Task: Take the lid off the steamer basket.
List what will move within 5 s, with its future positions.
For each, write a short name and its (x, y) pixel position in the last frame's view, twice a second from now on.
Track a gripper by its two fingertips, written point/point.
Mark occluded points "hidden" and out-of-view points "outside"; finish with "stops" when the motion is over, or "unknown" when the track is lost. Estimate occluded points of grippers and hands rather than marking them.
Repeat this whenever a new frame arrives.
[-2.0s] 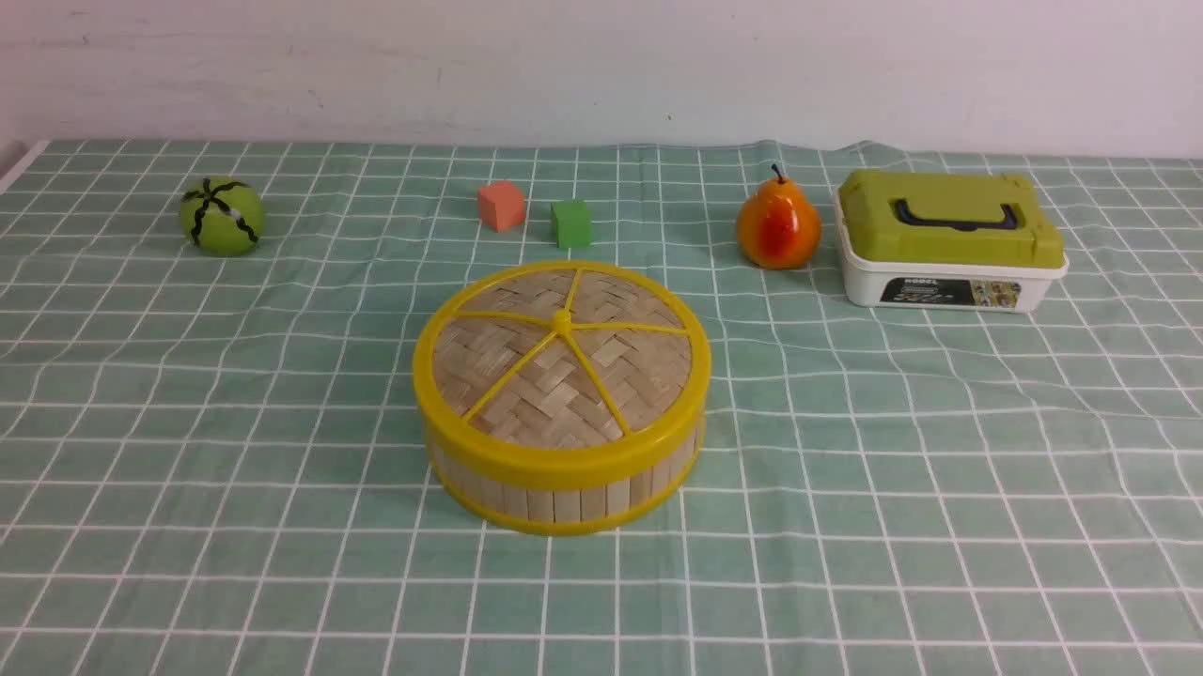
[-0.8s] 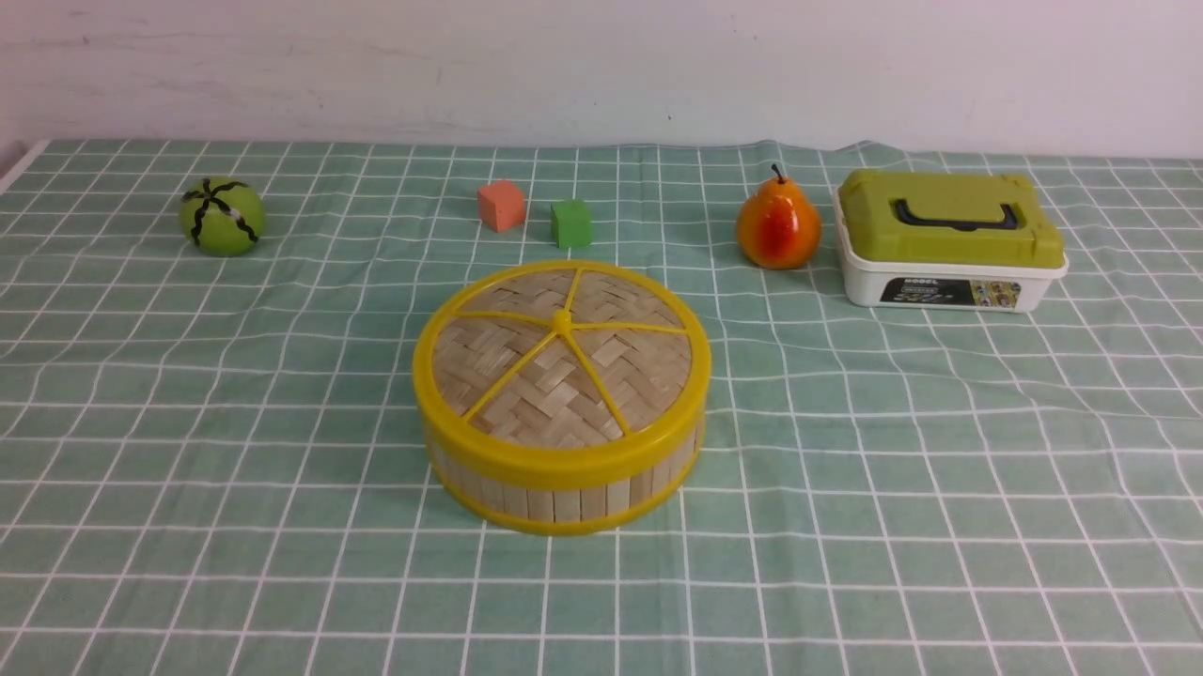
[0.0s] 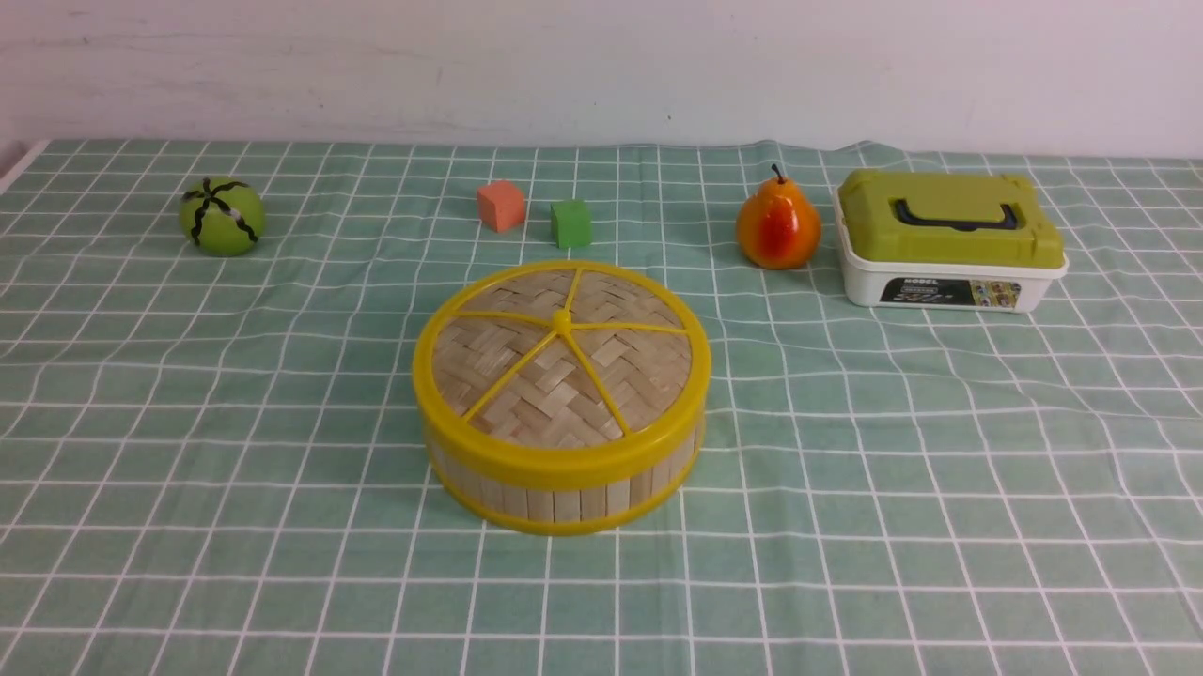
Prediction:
woven steamer lid with yellow rim: (562, 366) (562, 366) (562, 366) (562, 366) (562, 366) (562, 366) (562, 366) (562, 366) (562, 366) (565, 330) (491, 303)
robot's left gripper: outside outside (61, 631)/(58, 627) (191, 473)/(191, 473) (382, 324)/(382, 324) (549, 300)/(551, 300) (532, 311)/(577, 315) (538, 323)/(583, 328) (548, 321)/(572, 324) (553, 309)/(571, 311) (561, 170)/(581, 172)

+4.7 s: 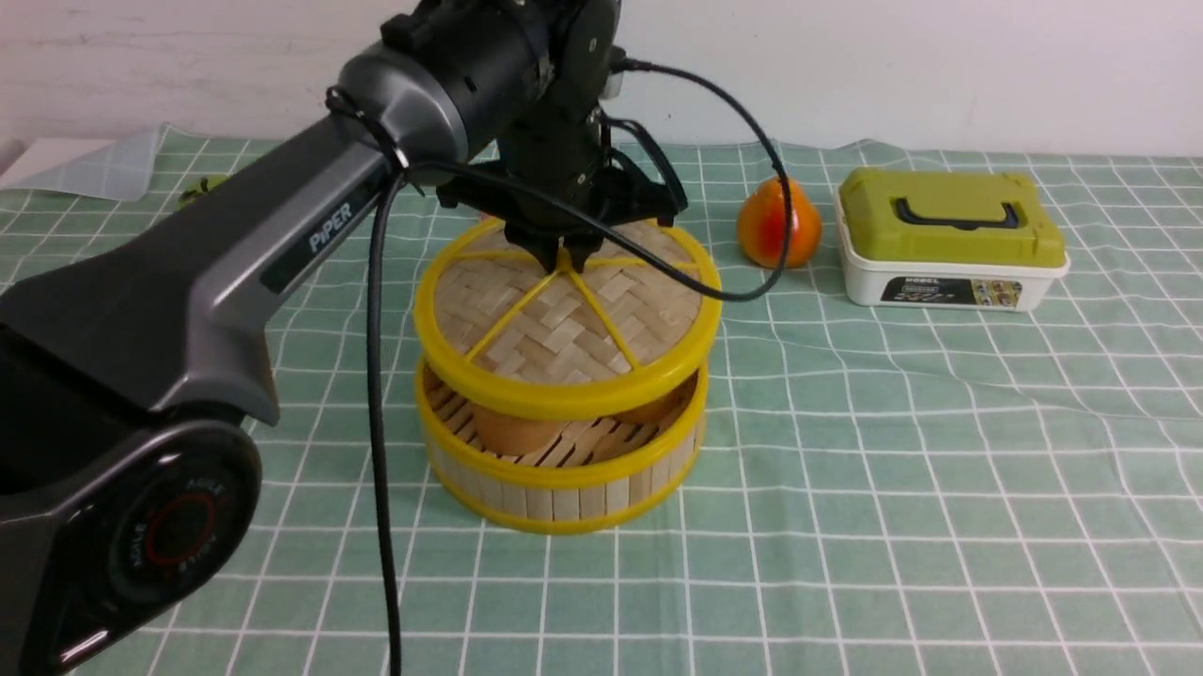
woven steamer lid with yellow rim: (568, 306) (440, 301) (311, 375) (219, 506) (267, 504) stops
robot's left gripper: (557, 255)/(576, 257) (522, 124)/(543, 127) (174, 387)/(199, 390) (217, 458)/(238, 456) (257, 462)/(279, 459) (204, 363)/(246, 356) (69, 376)/(69, 376) outside outside (15, 660)/(15, 660) outside

